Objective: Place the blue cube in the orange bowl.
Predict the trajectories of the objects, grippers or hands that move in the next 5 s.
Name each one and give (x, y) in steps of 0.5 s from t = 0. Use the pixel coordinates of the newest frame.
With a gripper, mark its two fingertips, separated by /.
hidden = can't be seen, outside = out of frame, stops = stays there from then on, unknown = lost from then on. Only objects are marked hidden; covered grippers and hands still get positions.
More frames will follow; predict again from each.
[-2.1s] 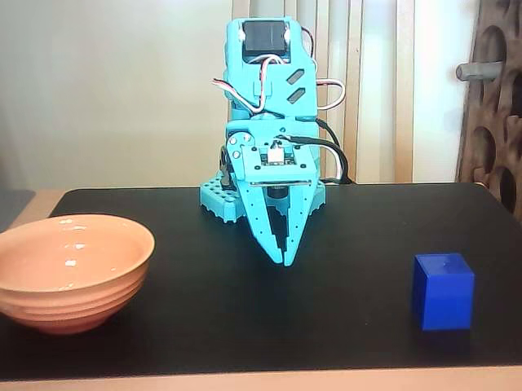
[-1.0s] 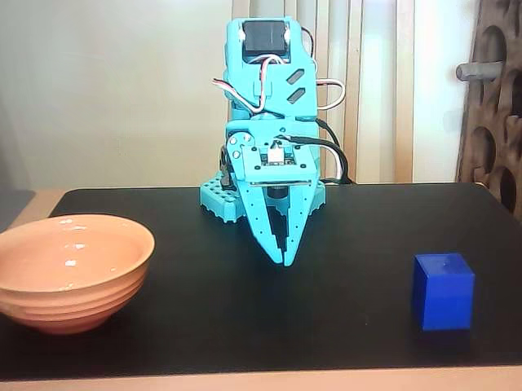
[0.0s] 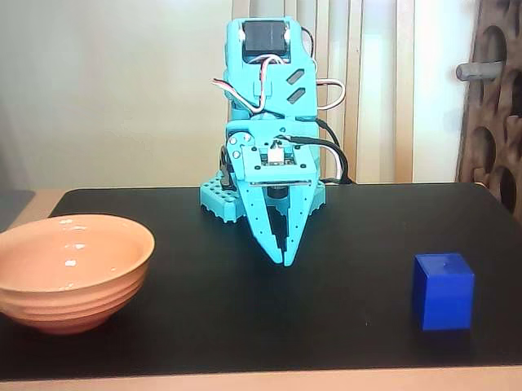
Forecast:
gripper: (282, 265)/(282, 265) (282, 265)/(278, 266) (283, 269)/(231, 270) (283, 266)/(203, 268) (283, 266)/(203, 268) (283, 260)/(203, 262) (286, 229)/(201, 231) (298, 208)/(207, 211) (311, 202)/(215, 207) (374, 229)/(280, 239) (404, 227)/(312, 241)

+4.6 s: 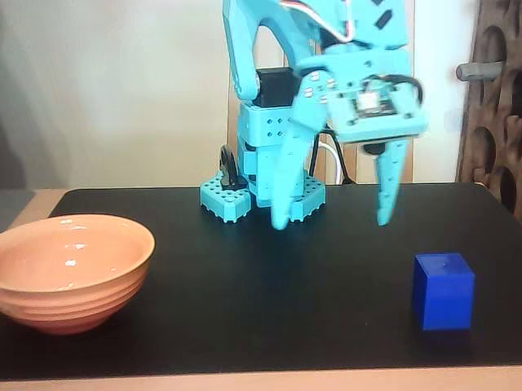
gripper: (379, 231)/(285, 242) (405, 227)/(313, 241) (437, 234)/(347, 252) (462, 231)/(376, 253) (484, 250)/(398, 274) (491, 266)/(404, 290) (480, 283)/(394, 303) (468, 298)/(383, 314) (463, 304)/(381, 318) (463, 306)/(416, 315) (463, 306)/(419, 314)

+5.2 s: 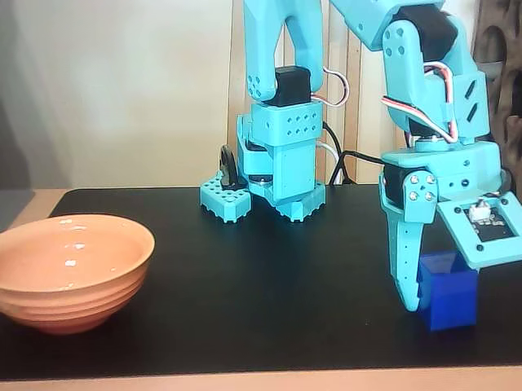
blue cube: (448, 291) (450, 291) (452, 292) (450, 278) (442, 242) (434, 205) (356, 167) (227, 131) (142, 133) (70, 144) (30, 171)
gripper: (463, 306)/(419, 314) (469, 307)/(425, 316) (469, 307)/(425, 316) (474, 299)/(428, 308) (493, 264)/(445, 277) (477, 230)/(424, 246) (405, 201)/(347, 217) (274, 166)/(215, 176) (139, 155)/(88, 155) (58, 161)/(18, 155) (58, 220)/(20, 210)

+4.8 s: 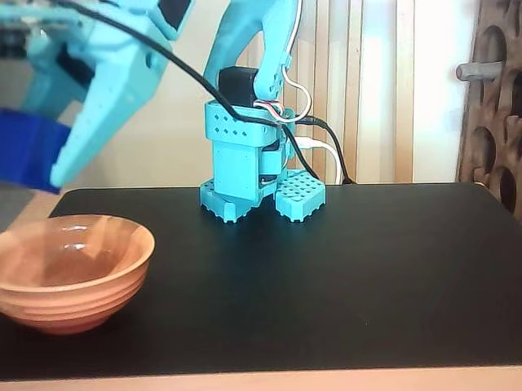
blue cube: (27, 151) (34, 202) (34, 236) (24, 246) (38, 259) (43, 262) (57, 262) (78, 262) stops
gripper: (50, 191)/(12, 182) (65, 247)/(28, 236) (59, 270)/(24, 258) (49, 279)/(18, 265) (64, 294)/(30, 280) (70, 296)/(35, 283) (70, 296)/(35, 283) (70, 294)/(9, 270) (72, 293)/(5, 268) (61, 274)/outside (70, 222)/outside

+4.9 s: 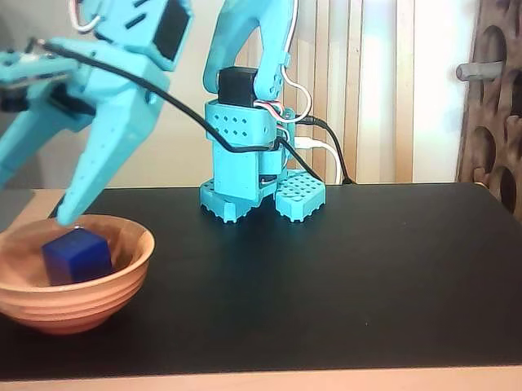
gripper: (59, 228)/outside (132, 208)/(49, 195) (209, 198)/(112, 193) (276, 215)/(178, 217) (297, 230)/(207, 234) (291, 250)/(206, 254) (278, 272)/(197, 273) (273, 272)/(195, 272) (272, 267)/(196, 267) (272, 269)/(236, 269) (272, 265)/(271, 265)

